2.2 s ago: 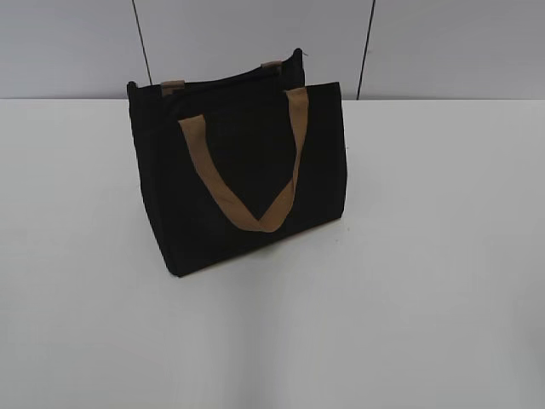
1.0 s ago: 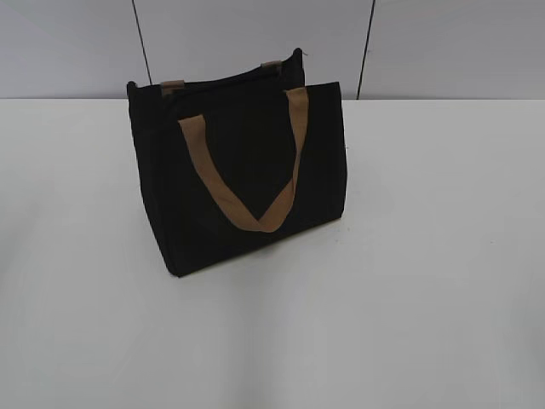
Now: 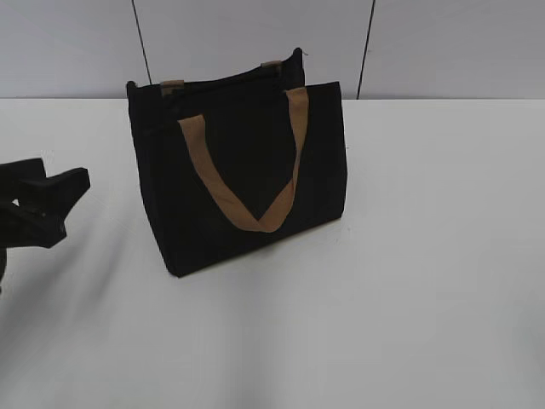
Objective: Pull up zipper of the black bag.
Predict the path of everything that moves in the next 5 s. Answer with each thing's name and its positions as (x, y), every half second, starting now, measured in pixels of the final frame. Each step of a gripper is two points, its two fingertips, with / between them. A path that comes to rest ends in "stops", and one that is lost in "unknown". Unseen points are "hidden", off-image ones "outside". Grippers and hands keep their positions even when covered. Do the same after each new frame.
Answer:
silver ring zipper pull: hidden hidden hidden hidden (104, 92) (124, 102) (135, 106) (135, 105) (135, 103) (135, 101) (135, 92)
robot's left gripper: (37, 165)/(76, 174) (103, 185)/(135, 195) (142, 188)/(169, 201) (162, 190)/(170, 194) (129, 144)/(131, 145) (85, 74)/(88, 75) (84, 69)/(87, 70) (85, 60)/(87, 61) (86, 57)/(88, 58) (86, 53)/(88, 54) (85, 48)/(87, 48)
robot's right gripper: outside outside outside outside outside outside outside outside (384, 134)/(419, 94) (208, 115)/(234, 82) (139, 123)/(159, 100)

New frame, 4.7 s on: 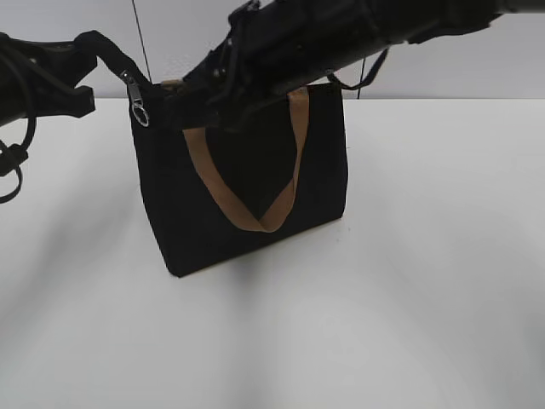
silver ring zipper pull: (135, 100) (135, 87) (135, 78) (136, 75) (136, 80) (173, 83) (226, 82) (278, 74) (294, 74) (290, 79) (288, 82)
robot's left gripper: (86, 53)/(88, 54) (85, 43)/(87, 43) (81, 36)/(84, 36) (78, 32)/(80, 32) (78, 36)/(80, 36) (67, 94)/(70, 94) (62, 115)/(64, 115) (61, 117)/(63, 118) (38, 165)/(88, 163) outside/(9, 184) outside
robot's right gripper: (167, 113)/(189, 86) (136, 126)/(157, 105) (135, 107)/(160, 91) (130, 107)/(156, 92) (153, 90)/(153, 90) (184, 93)/(184, 93) (254, 78)/(254, 78) (318, 66)/(318, 66) (309, 75)/(337, 64) (379, 114)/(413, 107) (464, 204)/(501, 187)

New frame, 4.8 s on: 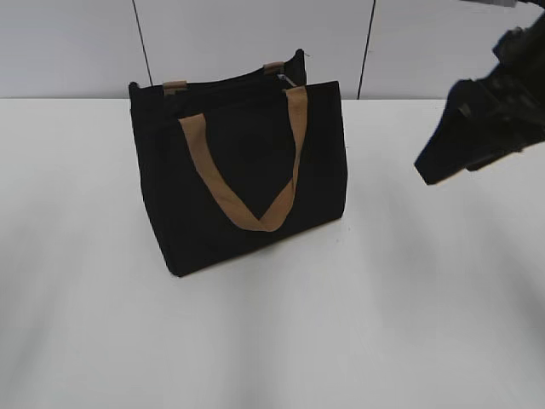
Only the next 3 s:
robot's right gripper: (421, 172)/(456, 161) outside outside stops

